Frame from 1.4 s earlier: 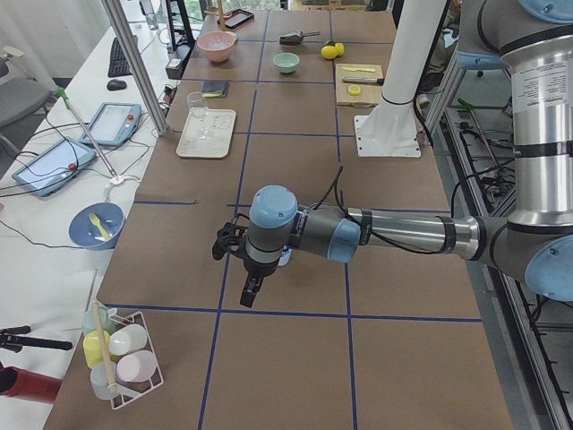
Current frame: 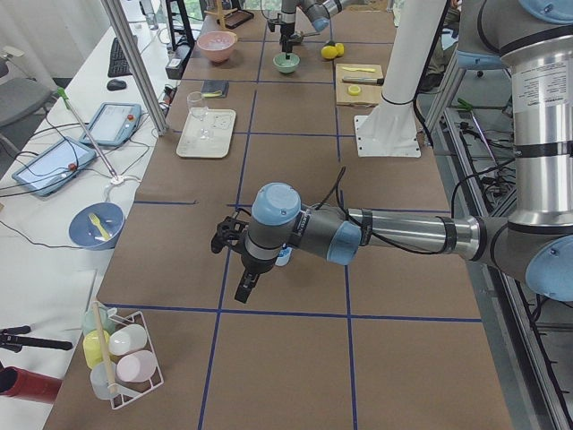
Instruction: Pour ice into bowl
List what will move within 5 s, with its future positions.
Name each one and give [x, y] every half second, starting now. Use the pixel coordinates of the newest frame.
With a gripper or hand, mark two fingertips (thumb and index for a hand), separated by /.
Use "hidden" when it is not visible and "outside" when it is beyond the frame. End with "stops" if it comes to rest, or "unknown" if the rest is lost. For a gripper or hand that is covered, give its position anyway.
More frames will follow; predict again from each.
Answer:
green bowl: [286, 63] [285, 67] [284, 72] [283, 76] [285, 99] [284, 127] [283, 145] [283, 155] stops
robot's left gripper: [242, 298]/[257, 269] [243, 299]/[257, 270] [244, 300]/[259, 271] [245, 301]/[260, 272] [246, 301]/[260, 272] [245, 300]/[259, 271] [245, 300]/[259, 271] [246, 300]/[260, 271] [244, 298]/[258, 269] [226, 281]/[245, 256] [201, 252]/[225, 232]
robot's right gripper: [287, 58]/[284, 51] [287, 60]/[285, 56] [284, 58]/[284, 58] [281, 70]/[281, 70] [283, 94]/[283, 94] [282, 122]/[282, 121] [281, 141]/[282, 140] [281, 145]/[281, 143] [267, 135]/[268, 125] [246, 89]/[246, 79] [245, 49]/[242, 39]

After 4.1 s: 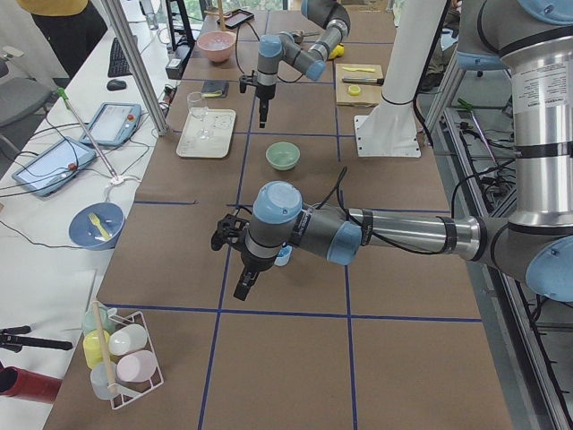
hand on the left: outside outside [87, 8]/[90, 15] [94, 24]/[98, 31] [104, 46]/[110, 52] [114, 68]/[121, 73] [118, 77]/[126, 82] stops
robot's left gripper: [241, 295]/[256, 267] [217, 273]/[239, 250] [202, 245]/[226, 225] [219, 227]/[240, 207] [248, 232]/[262, 208] [267, 238]/[274, 213] [284, 253]/[287, 229] [287, 261]/[291, 237] [282, 265]/[286, 242] [278, 265]/[282, 243] [273, 267]/[276, 245]
robot's right gripper: [261, 126]/[262, 114] [244, 78]/[243, 67] [248, 40]/[243, 30] [263, 11]/[258, 3] [273, 5]/outside stops

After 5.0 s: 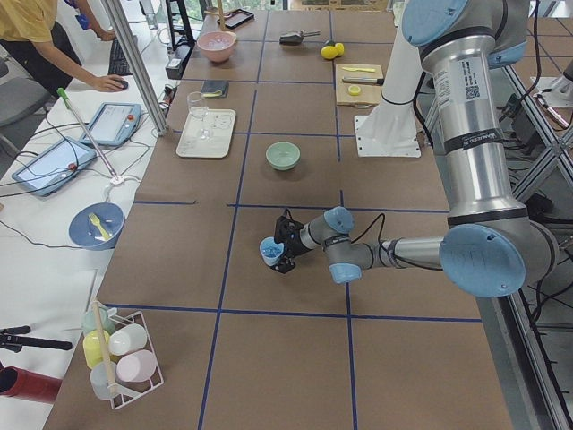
light blue cup: [271, 252] [270, 253] [269, 253] [267, 253] [265, 253] [264, 249] [263, 243] [262, 228] [260, 201] [252, 185] [244, 169]
hand on the right: [110, 39]/[118, 39] [110, 36]/[117, 35] [110, 35]/[117, 33] [111, 38]/[118, 37] [112, 40]/[120, 41] [112, 41]/[120, 42] [111, 41]/[119, 41] [109, 47]/[119, 46] [105, 58]/[118, 57] [98, 55]/[110, 54] [91, 51]/[102, 52]
robot's left gripper: [273, 267]/[276, 245] [273, 266]/[277, 243] [268, 270]/[271, 247] [263, 268]/[267, 245] [263, 266]/[266, 244] [262, 265]/[266, 243] [261, 260]/[264, 243] [257, 234]/[264, 221] [252, 208]/[263, 200] [245, 189]/[257, 185] [234, 174]/[244, 172]

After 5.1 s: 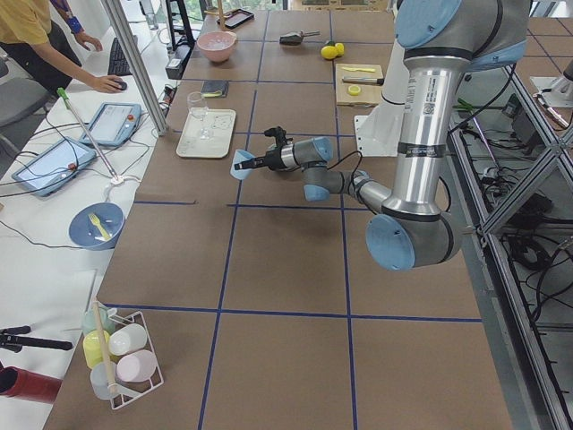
light blue cup: [242, 165] [247, 160] [253, 155] [258, 150] [259, 148] [259, 146] [260, 145] [262, 147] stops
hand on the left: [116, 77]/[124, 82] [100, 63]/[107, 69] [84, 50]/[89, 57] [68, 36]/[71, 45] [69, 33]/[72, 42] [72, 32]/[75, 40] [74, 31]/[78, 39] outside outside outside outside
robot's left gripper: [235, 168]/[245, 167] [248, 155]/[256, 158] [253, 152]/[260, 159] [253, 147]/[260, 157] [253, 140]/[259, 152] [253, 138]/[259, 152] [253, 138]/[258, 153] [257, 138]/[261, 154] stops

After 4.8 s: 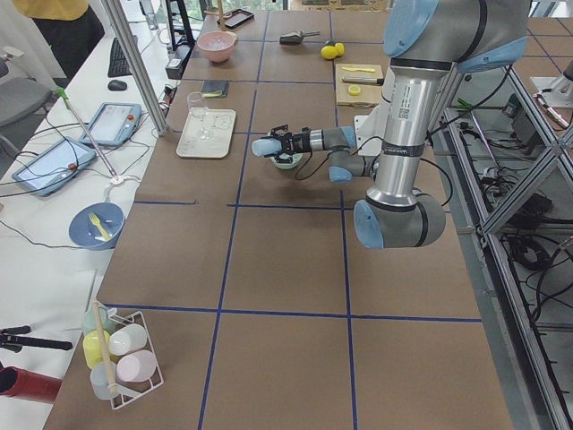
light blue cup: [266, 147] [267, 145] [261, 145] [254, 144] [255, 163] [262, 194] [263, 216] [261, 231] [260, 245] [263, 244] [267, 244]
robot's left gripper: [261, 139]/[264, 155] [262, 138]/[265, 155] [259, 126]/[262, 142] [249, 137]/[257, 144] [246, 162]/[256, 157] [256, 201]/[263, 188] [259, 235]/[264, 220] [259, 251]/[262, 235] [257, 256]/[260, 240] [260, 255]/[263, 239] [265, 253]/[268, 237]

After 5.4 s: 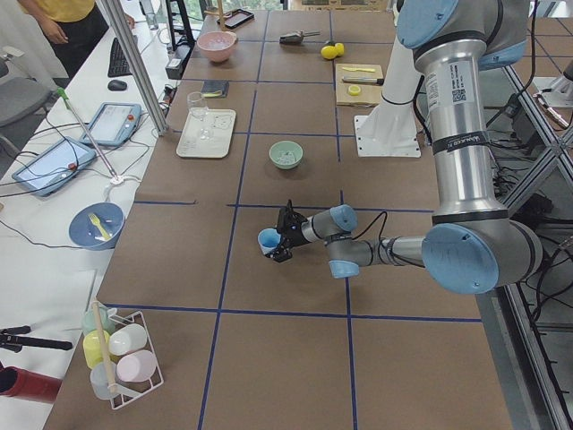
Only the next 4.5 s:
robot's left gripper: [266, 255]/[271, 233] [266, 250]/[271, 228] [253, 240]/[262, 219] [222, 245]/[239, 227] [196, 270]/[216, 251] [210, 302]/[227, 274] [241, 318]/[258, 287] [255, 310]/[266, 277] [250, 304]/[262, 272] [249, 303]/[261, 270]
robot's right gripper: [283, 3]/outside [282, 2]/outside [282, 2]/outside [280, 1]/outside outside [278, 2]/outside [276, 9]/[271, 4] [275, 32]/[272, 28] [282, 79]/[280, 71] [278, 123]/[278, 112]

